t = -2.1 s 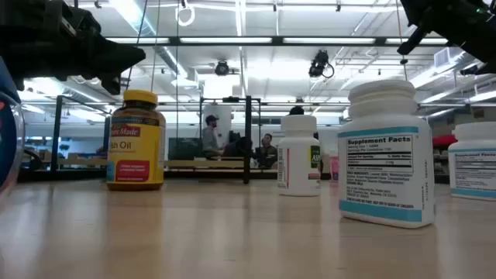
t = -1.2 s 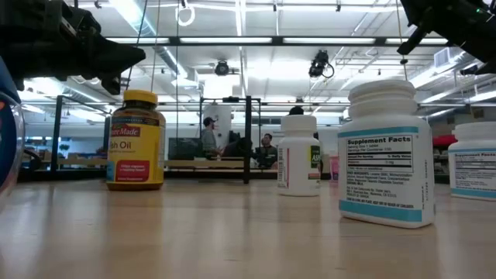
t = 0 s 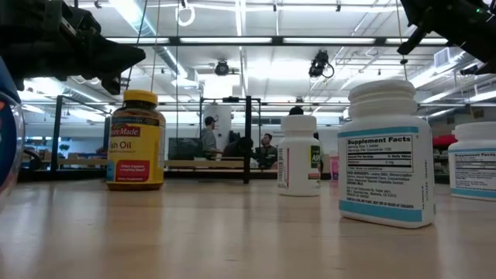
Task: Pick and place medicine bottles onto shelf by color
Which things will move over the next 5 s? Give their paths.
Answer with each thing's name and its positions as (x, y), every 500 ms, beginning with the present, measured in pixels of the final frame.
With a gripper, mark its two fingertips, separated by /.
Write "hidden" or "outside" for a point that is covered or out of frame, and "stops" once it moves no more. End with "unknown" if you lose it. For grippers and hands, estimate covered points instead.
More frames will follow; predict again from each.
robot's left gripper: (146, 57)/(145, 54) outside outside outside outside outside outside outside outside stops
robot's right gripper: outside outside (308, 23)/(308, 23) (302, 59)/(302, 59) (262, 22)/(262, 22) (206, 2)/(210, 12) outside/(164, 20) (117, 35)/(133, 61) (129, 60)/(149, 83) (126, 58)/(148, 79) (145, 88)/(165, 105)

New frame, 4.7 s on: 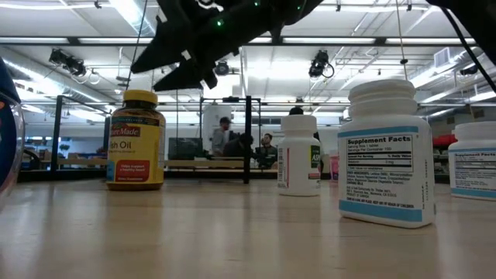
yellow fish oil bottle: (136, 141) (135, 141) (134, 141) (134, 141) (133, 141) (133, 141) (153, 123) (189, 122) (220, 127) stops
robot's right gripper: (137, 73)/(157, 91) (136, 79)/(156, 97) (135, 79)/(156, 97) (126, 87)/(149, 103) (122, 100)/(145, 114) (122, 97)/(143, 111) (140, 88)/(159, 96) (204, 100)/(223, 102) (211, 101)/(230, 104) (208, 101)/(229, 105) (205, 103)/(227, 108)

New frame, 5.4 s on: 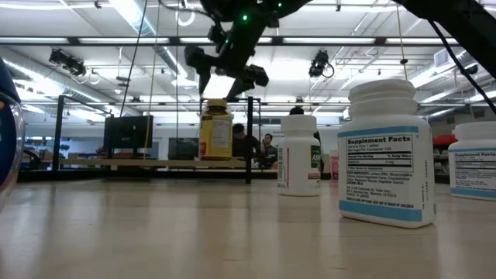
yellow fish oil bottle: (216, 130) (216, 130) (216, 130) (216, 130) (217, 130) (217, 130) (215, 130) (178, 131) (145, 133) (133, 134) (128, 134)
robot's left gripper: outside (150, 11)/outside (201, 75)/(208, 61) (217, 91)/(227, 84) (211, 102)/(223, 97) (212, 111)/(226, 106) (213, 114)/(222, 111) (174, 114)/(183, 114) (145, 116)/(154, 117) (137, 118)/(142, 117) (125, 117)/(129, 118)
robot's right gripper: (201, 90)/(226, 96) (226, 38)/(250, 50) outside/(283, 7) outside/(290, 2) outside/(294, 10) (276, 0)/(295, 11) (276, 0)/(295, 11) (277, 3)/(295, 12) (279, 6)/(297, 15) (280, 8)/(298, 16) (281, 11)/(299, 19)

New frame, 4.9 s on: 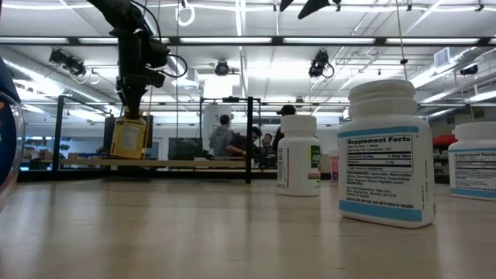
robot's left gripper: (129, 118)/(132, 118) (125, 117)/(128, 119) (125, 117)/(129, 118) (127, 117)/(132, 119) (125, 113)/(131, 115) (121, 105)/(126, 109) (151, 83)/(158, 84) (151, 50)/(146, 31) (72, 11)/outside outside outside
robot's right gripper: (281, 11)/(299, 18) (281, 11)/(299, 19) (281, 11)/(299, 19) (281, 11)/(299, 19) (281, 11)/(299, 19) (281, 11)/(299, 19) (281, 10)/(299, 19) (277, 8)/(294, 18) (275, 1)/(291, 15) outside/(290, 2) outside/(309, 2)

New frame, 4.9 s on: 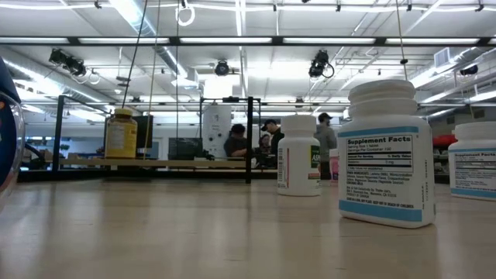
wide white bottle with green label: hidden hidden hidden hidden (21, 65) (71, 88) (109, 110) (100, 124) (107, 128) (106, 128) (103, 131)
robot's left gripper: outside outside outside outside (69, 83)/(42, 69) (128, 95)/(118, 89) (116, 102)/(109, 97) (96, 118)/(94, 113) (107, 121)/(108, 119) (103, 122)/(107, 119) (95, 117)/(99, 116)
robot's right gripper: outside/(305, 3) outside outside outside outside outside outside/(312, 4) stops

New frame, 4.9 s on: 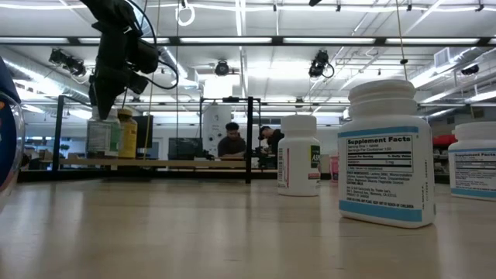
small white aspirin bottle: (298, 156) (298, 156) (298, 156) (298, 156) (298, 156) (298, 156) (286, 145) (255, 119) (225, 92) (213, 97) (215, 115)
robot's left gripper: (98, 121)/(103, 119) (95, 104)/(100, 103) (136, 67)/(143, 55) (154, 9)/outside outside outside outside outside outside outside outside
robot's right gripper: outside/(311, 6) outside/(311, 6) outside/(307, 6) (294, 33)/(304, 59) (286, 66)/(302, 91) (283, 126)/(304, 139) (283, 131)/(302, 142) (256, 92)/(269, 105) (215, 56)/(227, 67) (198, 78)/(208, 83) (215, 100)/(223, 103)

